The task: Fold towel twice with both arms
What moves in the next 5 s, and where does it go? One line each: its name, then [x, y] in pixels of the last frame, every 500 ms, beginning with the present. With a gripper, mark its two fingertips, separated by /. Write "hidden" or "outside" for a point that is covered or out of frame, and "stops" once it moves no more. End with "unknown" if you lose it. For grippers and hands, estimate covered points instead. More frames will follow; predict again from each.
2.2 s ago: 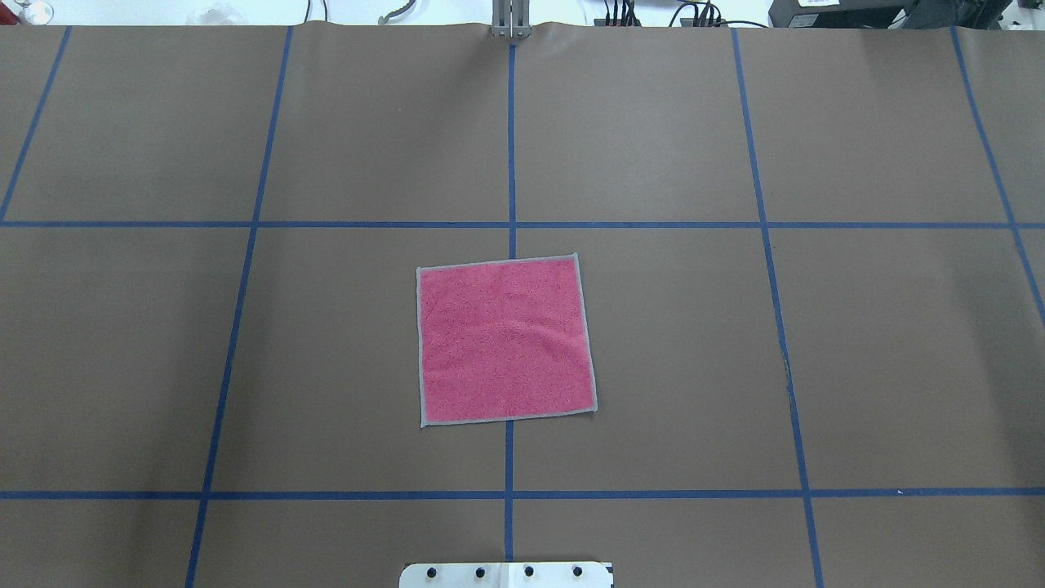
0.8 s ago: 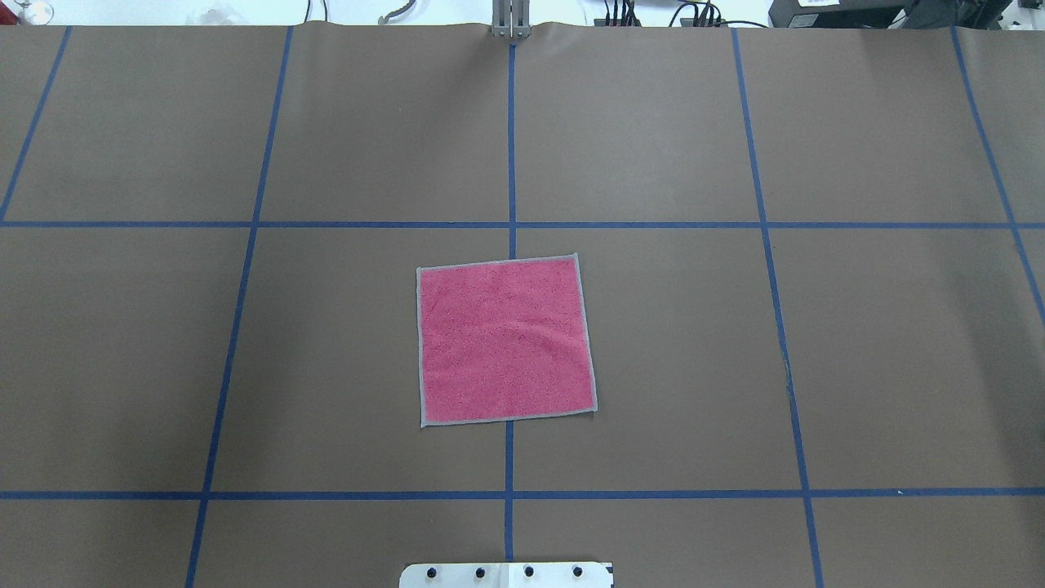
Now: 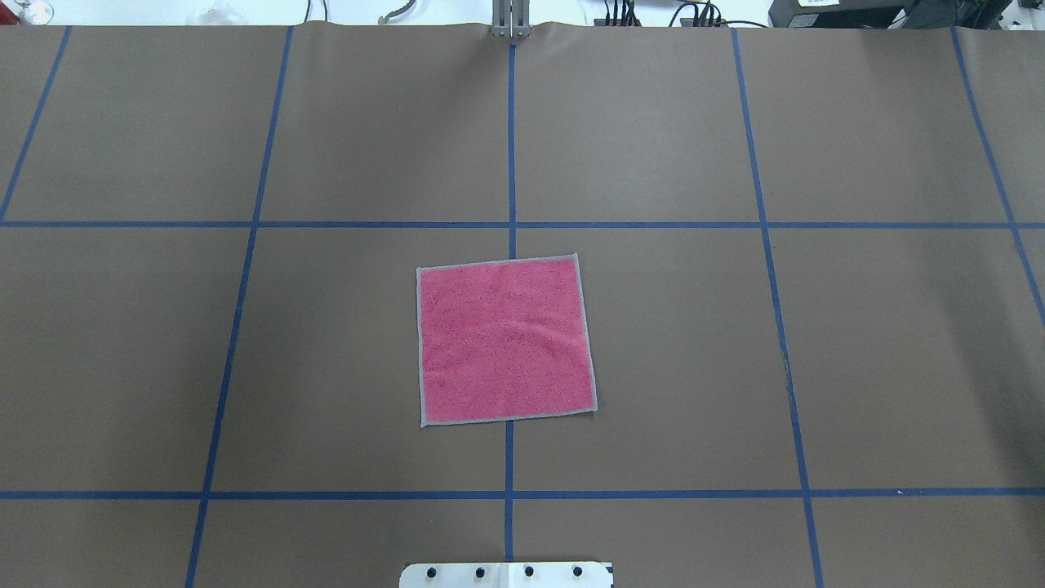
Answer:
robot's left gripper: outside outside/[48, 180] [116, 201]/[172, 201] [210, 241]/[267, 229] [281, 281]/[338, 264] [322, 306]/[376, 281] stops
robot's right gripper: outside [1030, 196]/outside [850, 207]/[915, 217] [703, 256]/[764, 284] [609, 305]/[656, 348] [568, 330]/[604, 378] [571, 360]/[601, 398] [576, 378]/[602, 410] [582, 385]/[608, 414] [583, 386]/[602, 407] [587, 392]/[591, 397]

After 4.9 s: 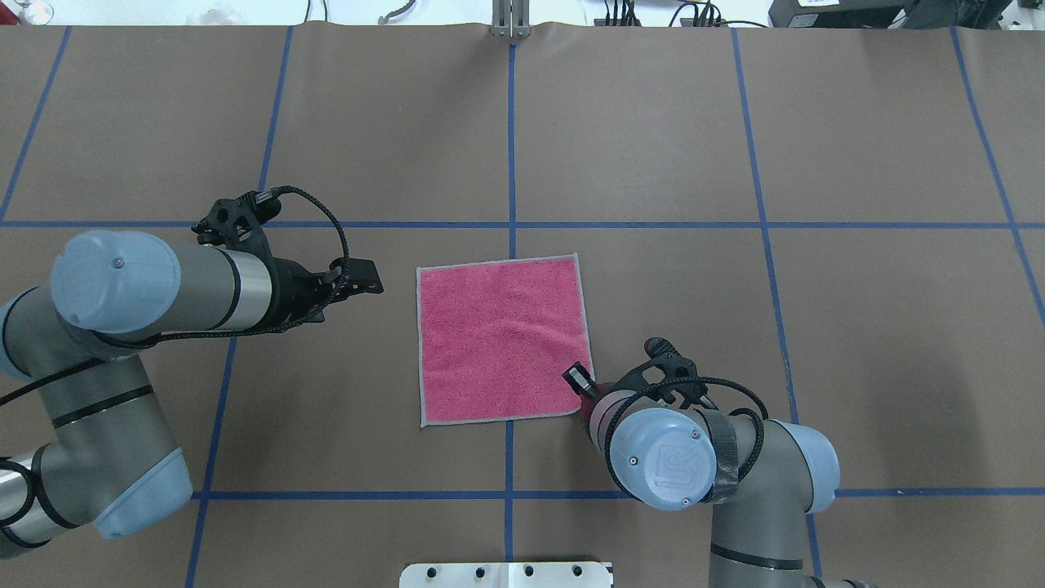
robot's left gripper: [324, 313]/[378, 286] [330, 322]/[384, 296] [360, 364]/[411, 334] [395, 397]/[440, 368] [410, 396]/[446, 373] [414, 412]/[451, 389] [417, 423]/[453, 401] [420, 421]/[453, 401] [421, 422]/[454, 403] [424, 425]/[456, 406] [431, 420]/[450, 409]
robot's right gripper: [584, 389]/[595, 402] [586, 390]/[587, 390] [586, 384]/[587, 384] stops

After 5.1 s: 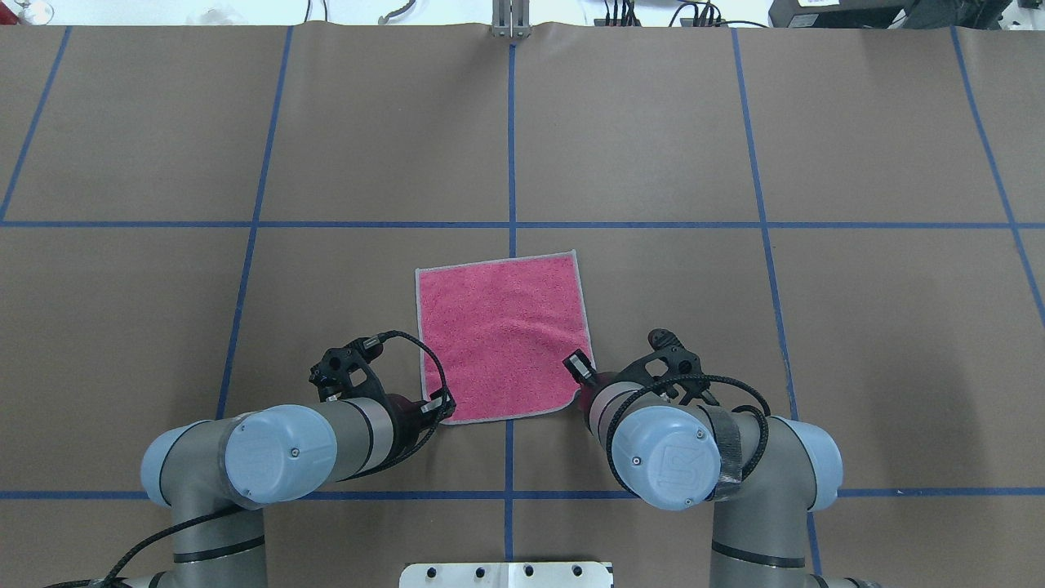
robot's left gripper: [433, 418]/[448, 410] [434, 415]/[444, 409] [435, 414]/[442, 410] [442, 409]/[442, 409] [440, 409]/[440, 409] [435, 398]/[436, 398] [430, 371]/[430, 371] [428, 346]/[428, 345] [426, 325]/[427, 325] [427, 314]/[428, 313] [424, 311]/[425, 310]
robot's right gripper: [587, 381]/[587, 381] [587, 381]/[587, 381] [587, 381]/[587, 381] [585, 379]/[585, 379] [573, 403]/[574, 404] [578, 395]/[579, 395] [589, 353]/[589, 353] [586, 335]/[586, 336] [585, 327]/[586, 327] [582, 318]/[583, 318] [583, 309]/[584, 309]

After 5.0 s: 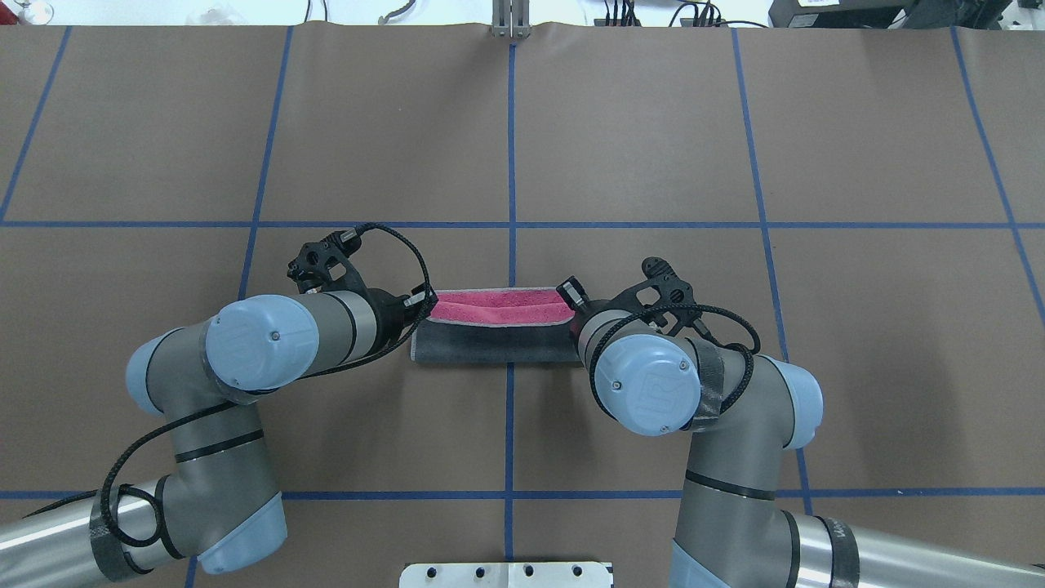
robot's left gripper: [424, 311]/[424, 310] [421, 309]/[422, 309] [404, 307]/[429, 294] [389, 312]/[439, 286] [391, 325]/[442, 299] [407, 341]/[442, 318] [412, 348]/[442, 328] [410, 352]/[440, 333] [407, 358]/[437, 339] [407, 357]/[433, 341] [414, 353]/[427, 345]
robot's right gripper: [583, 308]/[583, 309] [581, 306]/[581, 306] [575, 280]/[593, 300] [562, 258]/[606, 300] [580, 244]/[632, 278] [620, 223]/[679, 245] [626, 219]/[686, 239] stops

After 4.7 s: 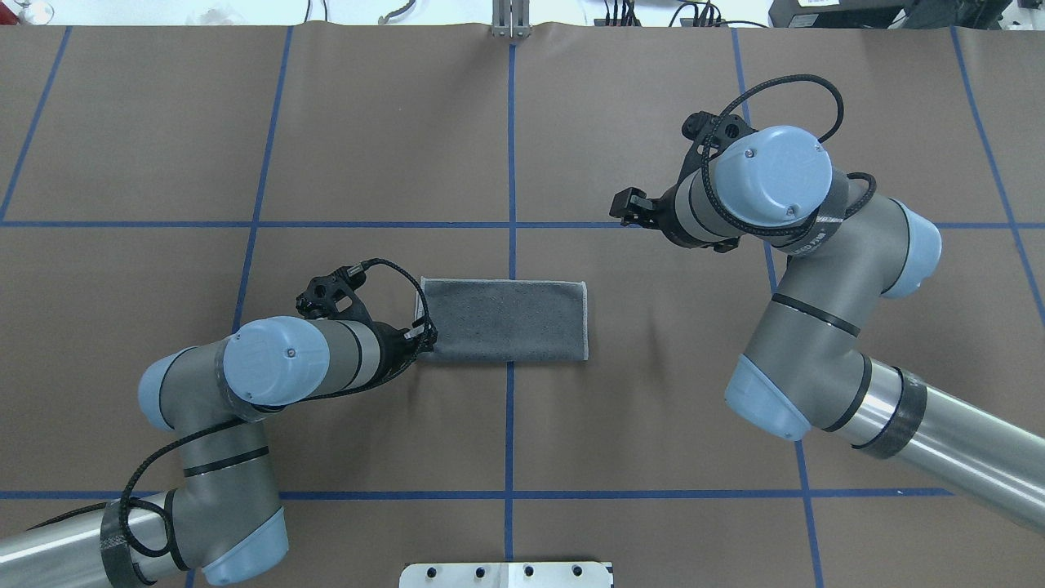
pink and gray towel: [501, 322] [501, 322] [488, 322] [462, 322] [445, 317] [455, 323] [467, 325] [478, 326] [489, 328] stops
robot's left gripper: [411, 354]/[430, 343] [416, 352]/[427, 345] [415, 349]/[415, 349] [379, 333]/[380, 333] [358, 308]/[359, 308] [391, 313]/[392, 313] [451, 329]/[452, 329] [506, 322]/[506, 322] [519, 322]/[519, 322] [526, 335]/[526, 334] [509, 340]/[546, 333]
robot's right gripper: [627, 220]/[687, 240] [627, 220]/[686, 240] [630, 220]/[689, 240] [654, 213]/[714, 229] [731, 200]/[794, 204] [756, 196]/[820, 198] stops

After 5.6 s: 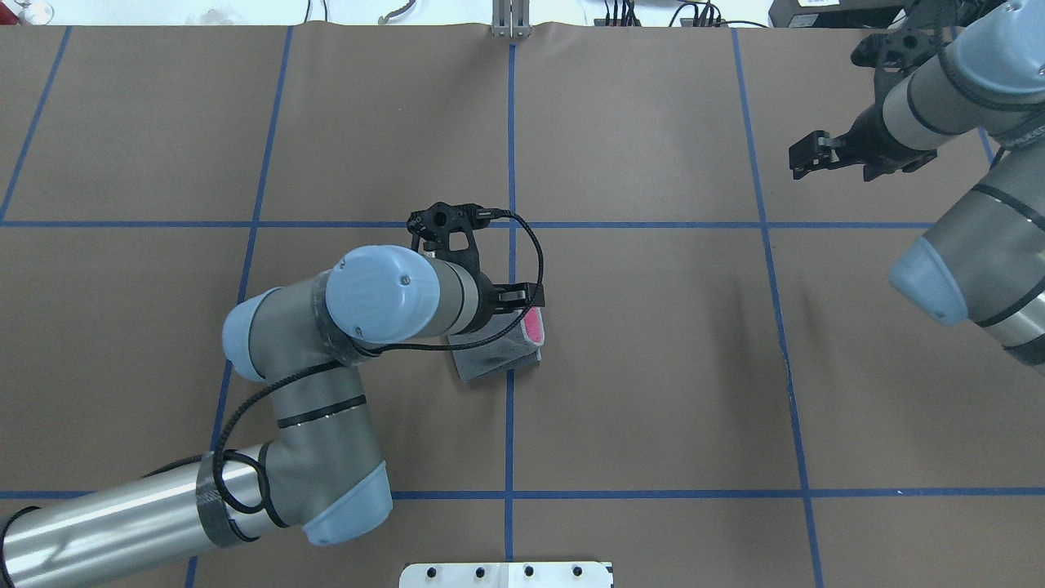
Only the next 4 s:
robot's left gripper: [465, 306]/[526, 300] [312, 255]/[378, 264] [85, 199]/[152, 224] outside outside outside outside outside outside
robot's right gripper: [800, 173]/[864, 174] [960, 175]/[1028, 165] outside outside outside outside stops

